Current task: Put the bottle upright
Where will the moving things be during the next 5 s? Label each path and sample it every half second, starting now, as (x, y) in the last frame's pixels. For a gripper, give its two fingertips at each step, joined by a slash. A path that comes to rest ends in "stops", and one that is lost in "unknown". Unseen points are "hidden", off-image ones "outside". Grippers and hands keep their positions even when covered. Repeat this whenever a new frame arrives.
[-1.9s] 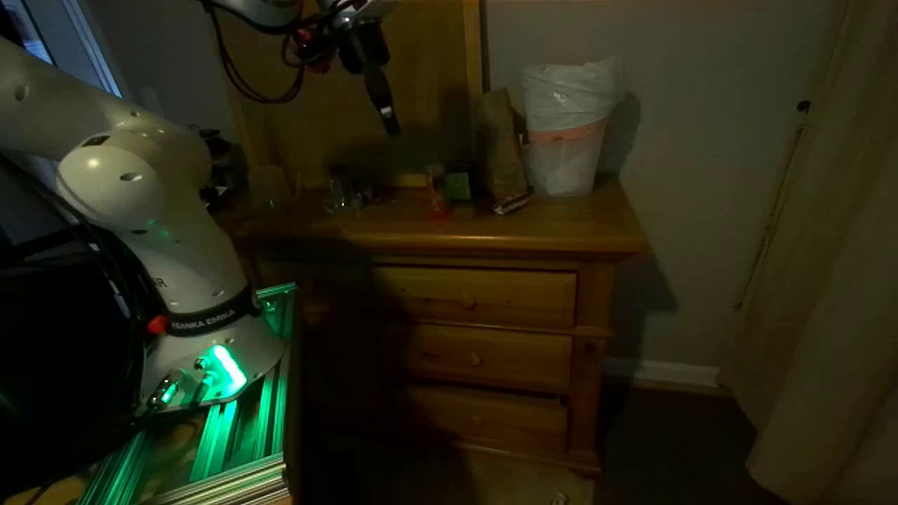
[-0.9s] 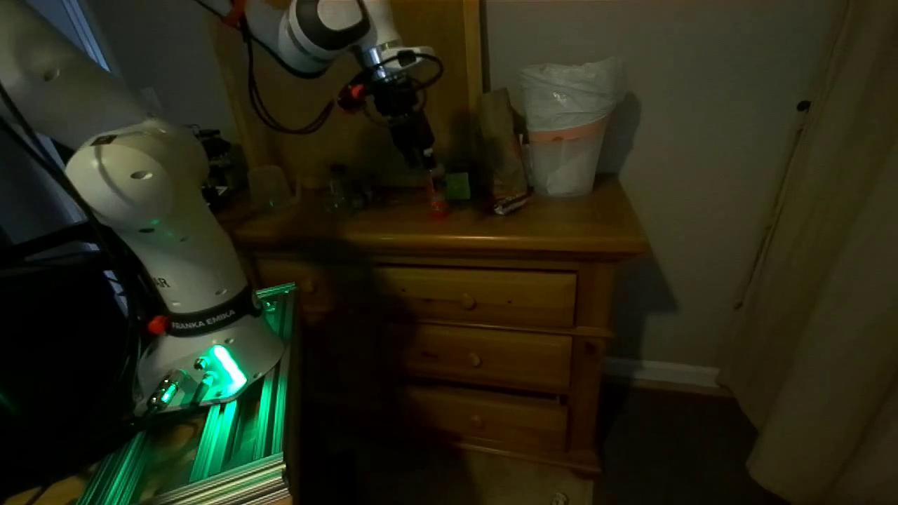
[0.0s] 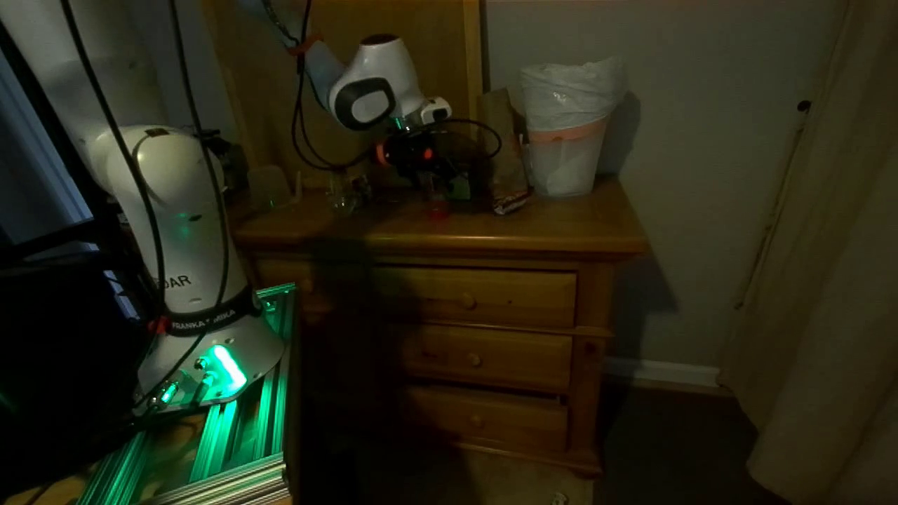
gripper: (451, 190)/(421, 189) (441, 189)/(408, 185) (439, 186)/(405, 181) (444, 183)/(411, 178) (449, 187)/(416, 182) (456, 189)/(423, 185) (460, 191)/(428, 189) (461, 192)/(434, 191) (458, 195)/(440, 194) (460, 194)/(441, 194) (452, 195)/(433, 196)

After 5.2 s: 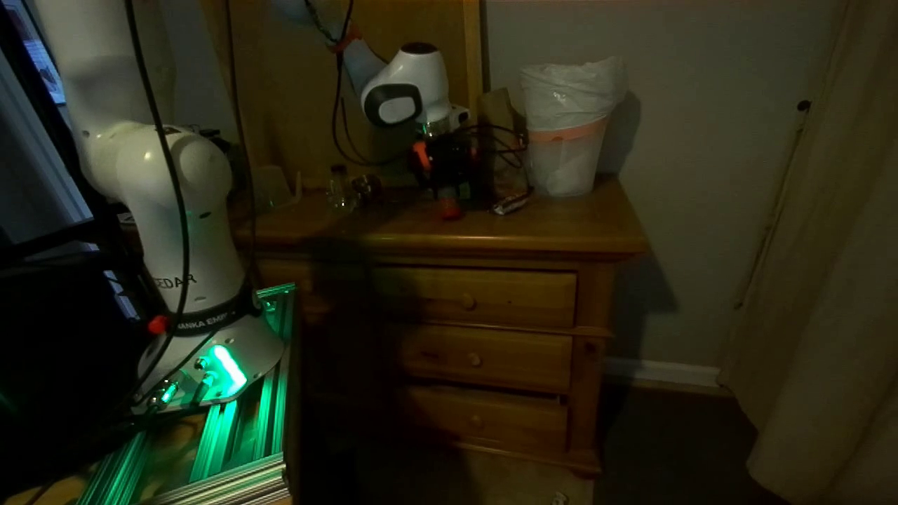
spice bottle with red cap: (448, 199) (455, 175) (442, 166) (443, 188) (450, 197) (458, 201) (464, 205) stops
gripper: (457, 194)/(438, 197) (467, 167)/(446, 171) (453, 163)/(433, 166) (451, 187)/(431, 189) (462, 195)/(442, 198) (468, 197)/(447, 200) (478, 191)/(445, 197) (486, 185)/(453, 189) (477, 190)/(445, 191) (476, 194)/(443, 194) (479, 196)/(446, 198)

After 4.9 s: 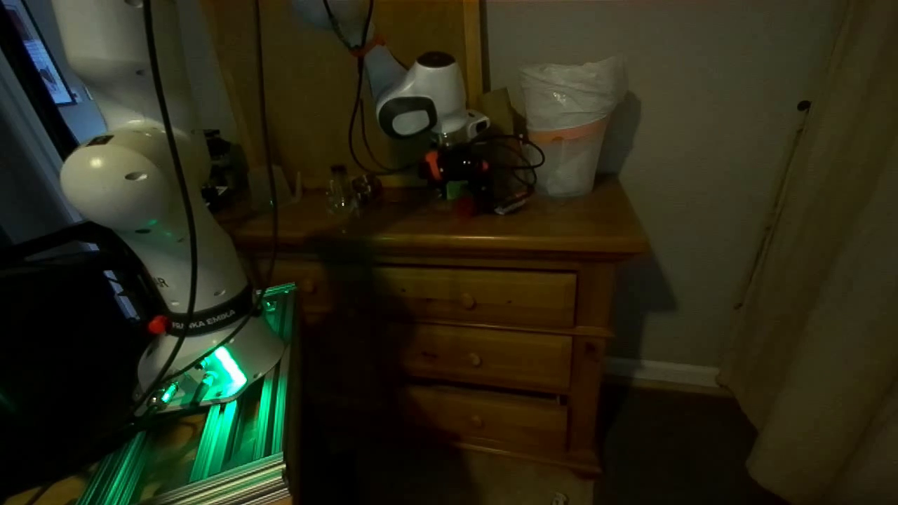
gripper: (479, 196)/(447, 198) (477, 197)/(444, 199) (481, 199)/(449, 201) (477, 203)/(454, 204) (475, 204)/(455, 205) (476, 203)/(457, 204) (463, 182)/(462, 183) (465, 177)/(451, 180) (480, 190)/(448, 196) (482, 195)/(450, 200) (482, 200)/(449, 204)

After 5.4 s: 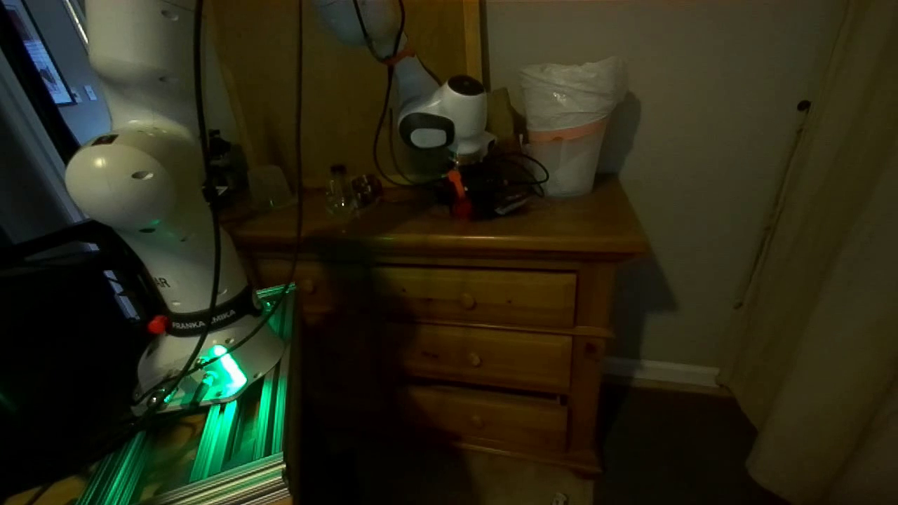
spice bottle with red cap: (463, 205) (461, 199) (456, 185) (446, 170) (437, 164) (438, 169) (421, 170) (427, 191) (441, 186) (450, 185) (457, 184)
gripper: (473, 210)/(452, 213) (470, 211)/(450, 211) (466, 193)/(445, 192) (459, 175)/(437, 174) (450, 164)/(427, 161) (451, 171)/(429, 168) (434, 168)/(411, 164) (440, 184)/(418, 181) (458, 173)/(435, 174) (465, 170)/(443, 172) (471, 168)/(449, 171)

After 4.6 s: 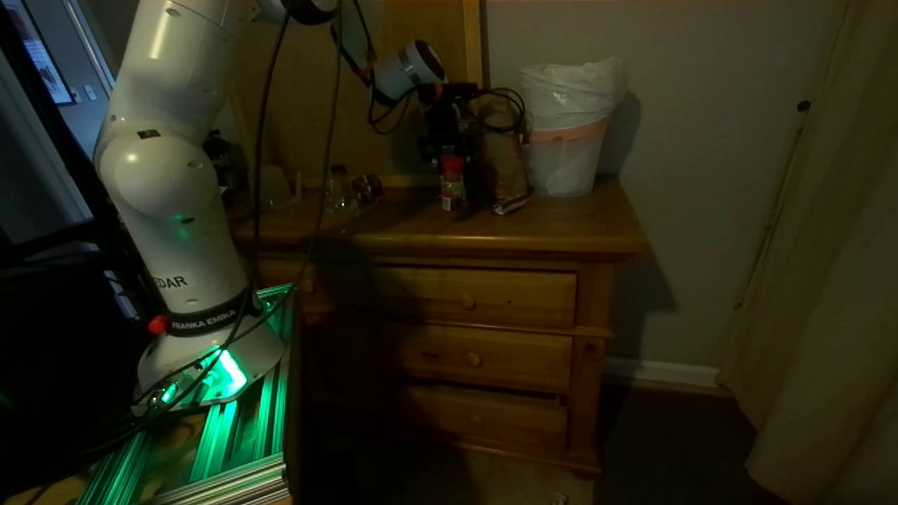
gripper: (466, 170)/(444, 172) (472, 166)/(450, 170) (473, 167)/(453, 171) (475, 169)/(455, 173) (475, 169)/(455, 173) (476, 167)/(449, 172) (476, 166)/(443, 171) (475, 147)/(439, 150) (473, 115)/(434, 120) (460, 105)/(420, 110) (449, 106)/(412, 114)

